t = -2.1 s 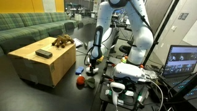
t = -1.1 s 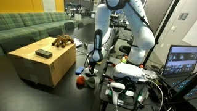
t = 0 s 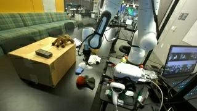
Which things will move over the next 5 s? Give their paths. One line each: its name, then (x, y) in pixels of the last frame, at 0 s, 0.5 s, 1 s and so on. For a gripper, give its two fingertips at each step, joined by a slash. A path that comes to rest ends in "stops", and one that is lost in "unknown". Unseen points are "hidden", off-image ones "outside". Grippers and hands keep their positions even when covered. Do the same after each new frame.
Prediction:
white plush chicken: (85, 66) (77, 54) (66, 46) (53, 44) (44, 42) (43, 41) (43, 41) (43, 43) (42, 45) (44, 46) (47, 47)
black rectangular eraser: (44, 54) (44, 54) (44, 54) (44, 54) (44, 54) (44, 54) (44, 54) (44, 54) (44, 54) (49, 54) (54, 54)
gripper: (87, 65)/(87, 65) (79, 51)/(79, 51) (66, 39)/(66, 39) (52, 40)/(52, 40) (41, 37)/(40, 37) (39, 37)/(39, 37) (43, 33)/(41, 34) (47, 31)/(38, 33) (45, 36)/(33, 40) (52, 51)/(43, 56) (58, 54)/(51, 59)

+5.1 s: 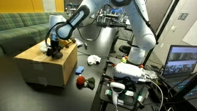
black rectangular eraser: (55, 54) (55, 56) (56, 58) (63, 58) (76, 56) (88, 61) (91, 68) (90, 72) (89, 73) (87, 75) (86, 76)
gripper: (59, 55)/(52, 59) (57, 55)/(53, 59) (58, 57)/(56, 60) (65, 57)/(63, 60) (78, 54)/(76, 57) (90, 59)/(89, 63) (95, 67)/(93, 71) (91, 71)/(89, 75) (89, 69)/(86, 72) (89, 68)/(85, 73) (88, 69)/(84, 75)

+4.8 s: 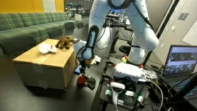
red plush radish with green leaves: (86, 82) (86, 82) (86, 82) (86, 82) (86, 81) (86, 81) (86, 82) (85, 82) (82, 76) (79, 67) (71, 61)
gripper: (89, 68)/(85, 74) (87, 72)/(84, 78) (85, 76)/(83, 82) (83, 78)/(81, 84) (83, 76)/(81, 83) (82, 78)/(81, 82) (82, 80)/(81, 80) (81, 79)/(81, 80) (79, 73)/(78, 74) (75, 62)/(75, 63) (65, 51)/(65, 51)

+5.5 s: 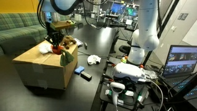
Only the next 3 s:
red plush radish with green leaves: (62, 55) (61, 60) (59, 60) (57, 59) stops
gripper: (58, 48)/(57, 48) (56, 54)/(55, 54) (53, 55)/(52, 55) (51, 54)/(50, 54) (55, 49)/(47, 51) (60, 35)/(49, 39) (77, 24)/(69, 27)

